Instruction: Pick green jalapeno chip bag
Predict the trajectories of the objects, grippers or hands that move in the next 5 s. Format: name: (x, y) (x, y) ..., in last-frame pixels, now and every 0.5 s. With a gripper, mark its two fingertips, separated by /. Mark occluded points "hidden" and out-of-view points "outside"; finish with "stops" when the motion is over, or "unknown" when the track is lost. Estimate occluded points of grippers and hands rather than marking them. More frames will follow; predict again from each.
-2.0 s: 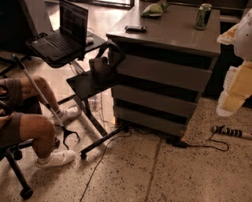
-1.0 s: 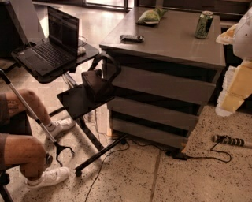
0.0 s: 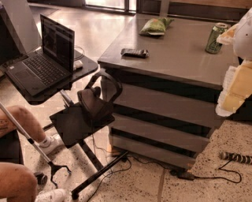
green jalapeno chip bag: (155, 27) (132, 31) (109, 36) (94, 41) (92, 49) (90, 56) (89, 60) stops
robot gripper: (224, 114)/(219, 108) (224, 114)/(219, 108) (224, 114)/(219, 108) (224, 114)/(219, 108) (225, 114)/(220, 108) (225, 114)/(220, 108) (224, 114)/(219, 107) (196, 99)/(193, 91) (171, 86)/(169, 78) (147, 74)/(145, 66) (123, 62)/(122, 54)

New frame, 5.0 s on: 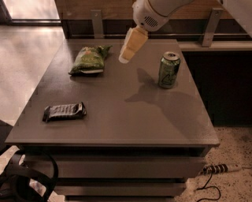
green jalapeno chip bag: (89, 60) (89, 60) (89, 60) (89, 60) (89, 60) (89, 60) (86, 60) (86, 59) (85, 59) (85, 59) (86, 56)
robot gripper: (123, 62)/(122, 54) (101, 67)/(103, 58) (98, 63)/(99, 54) (93, 62)/(95, 53) (89, 68)/(91, 57) (85, 73)/(88, 60) (82, 74)/(86, 61) (82, 71)/(85, 63) (82, 70)/(85, 64) (82, 70)/(84, 64) (84, 67)/(85, 61)

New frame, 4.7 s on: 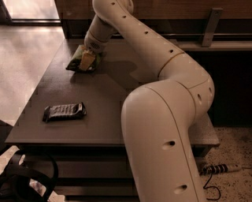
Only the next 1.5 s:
green jalapeno chip bag: (85, 59) (87, 54) (88, 49) (89, 46)
robot gripper: (82, 70)/(84, 64) (85, 66)/(86, 60) (87, 61)/(87, 56) (88, 58)/(88, 53)

